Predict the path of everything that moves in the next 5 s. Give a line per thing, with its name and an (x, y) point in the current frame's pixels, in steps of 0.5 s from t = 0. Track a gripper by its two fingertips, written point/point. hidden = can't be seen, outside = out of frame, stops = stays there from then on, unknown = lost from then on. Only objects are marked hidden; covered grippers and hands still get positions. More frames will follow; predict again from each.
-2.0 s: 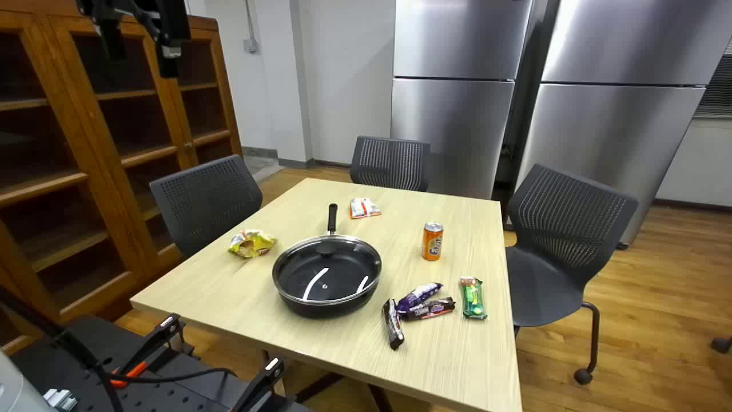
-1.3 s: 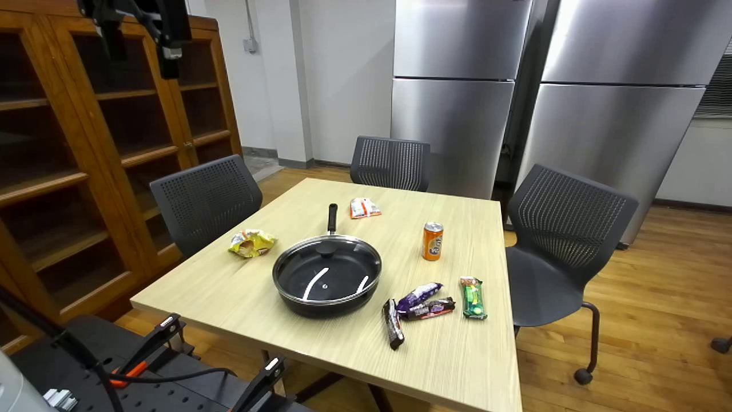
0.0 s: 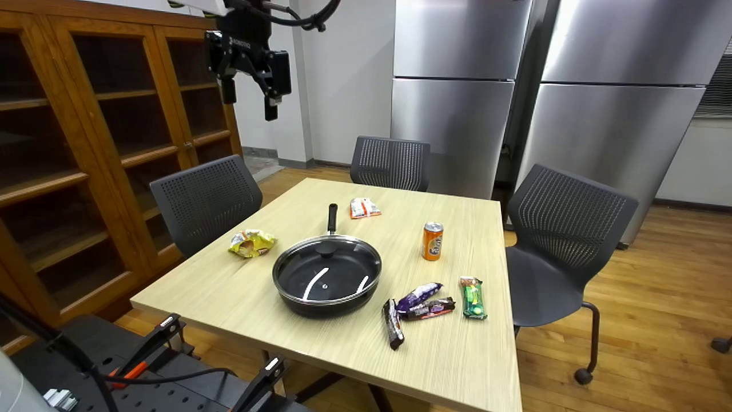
gripper: (273, 118)/(232, 104) (305, 141)/(269, 128) (327, 164)/(293, 154) (339, 182)/(306, 175) (345, 199)/(311, 193) (346, 201)/(313, 196) (346, 206)/(313, 201) (346, 221)/(314, 215) (342, 231)/(312, 225) (341, 242)/(311, 237) (340, 251)/(310, 246)

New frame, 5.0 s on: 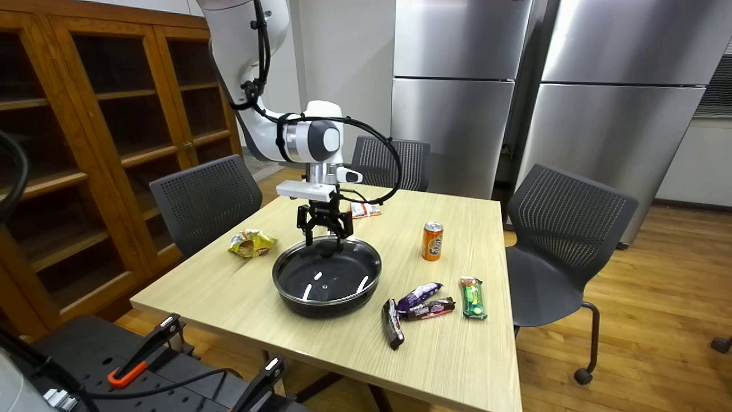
glass lid with black knob: (327, 269) (327, 269) (325, 268) (322, 265) (304, 256) (283, 247) (261, 246) (238, 248) (217, 253) (213, 260) (215, 263)
gripper: (340, 251)/(310, 246) (339, 252)/(311, 247) (336, 254)/(316, 250) (331, 250)/(312, 247) (314, 240)/(296, 237) (292, 231)/(274, 228) (270, 229)/(252, 227) (249, 230)/(229, 229) (229, 233)/(209, 234) (224, 241)/(203, 243) (226, 244)/(205, 245)

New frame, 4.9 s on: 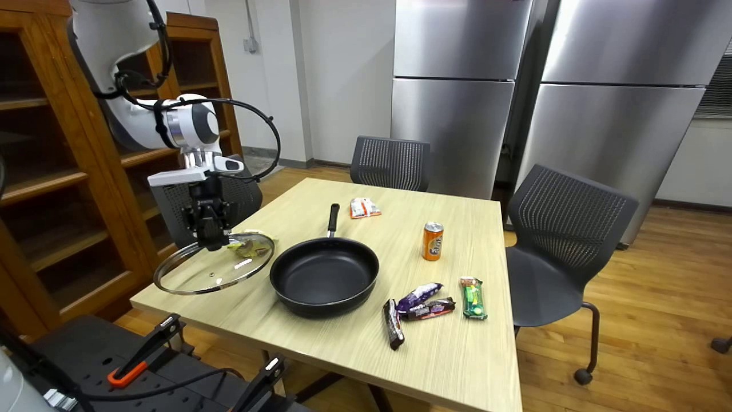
glass lid with black knob: (214, 263) (219, 258) (231, 250) (231, 246) (225, 248) (217, 254) (213, 261) (215, 263) (217, 265) stops
yellow chip bag: (249, 245) (253, 241) (264, 235) stops
gripper: (226, 244)/(205, 246) (231, 239)/(210, 241) (241, 232)/(222, 234) (242, 228)/(223, 230) (236, 230)/(217, 231) (228, 237)/(208, 238) (225, 243)/(204, 244) (226, 245)/(205, 246) (229, 248)/(208, 249) stops

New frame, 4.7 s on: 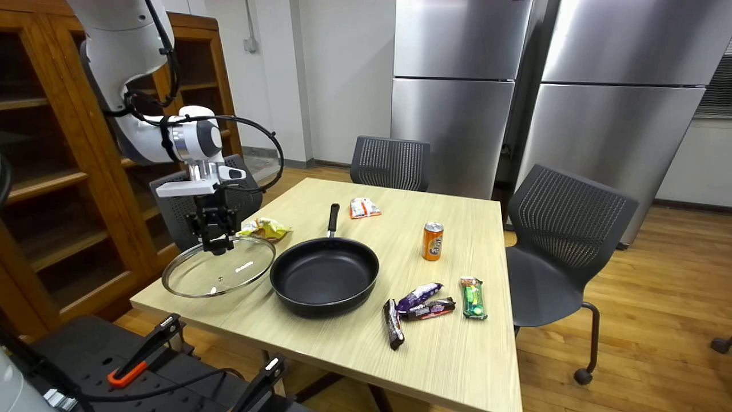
gripper: (231, 248)/(210, 250) (233, 251)/(212, 252) (234, 253)/(214, 255) (236, 254)/(216, 255) (238, 252)/(214, 254) (241, 243)/(211, 245) (245, 227)/(215, 229) (262, 218)/(232, 218) (286, 219)/(258, 216) (307, 225)/(280, 219) (324, 236)/(299, 225)

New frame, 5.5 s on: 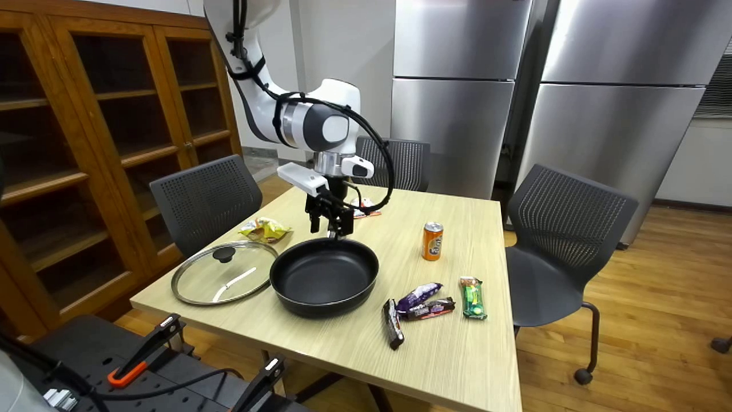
gripper: (338, 247)/(315, 233) (356, 254)/(336, 236) (379, 258)/(358, 240) (382, 260)/(361, 242) (387, 259)/(366, 240) (408, 255)/(387, 237) (422, 266)/(400, 248) (426, 281)/(403, 264) (428, 289)/(406, 272) (431, 294)/(408, 277) (432, 298)/(410, 280)

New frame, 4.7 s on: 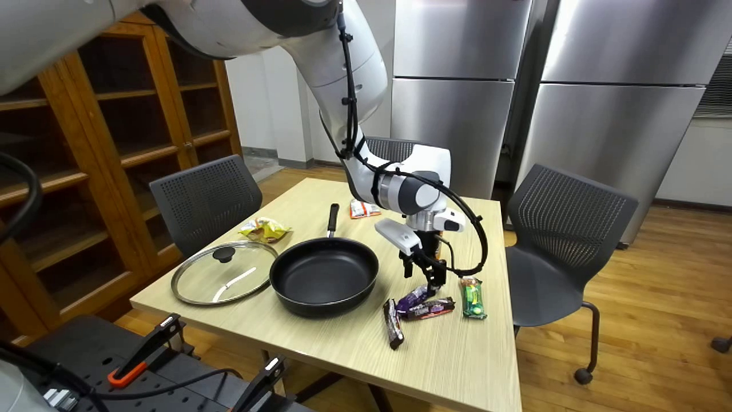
purple snack bar: (417, 298) (417, 296) (416, 294) (417, 292) (419, 280) (414, 262) (394, 252) (368, 250) (344, 253) (324, 256) (317, 257)
gripper: (431, 296)/(408, 279) (432, 298)/(410, 281) (426, 297)/(414, 287) (423, 293)/(419, 290) (426, 282)/(423, 279) (424, 262)/(420, 260) (402, 251)/(398, 249) (375, 246)/(371, 244) (350, 249)/(346, 248) (332, 252)/(328, 251) (323, 254)/(318, 253)

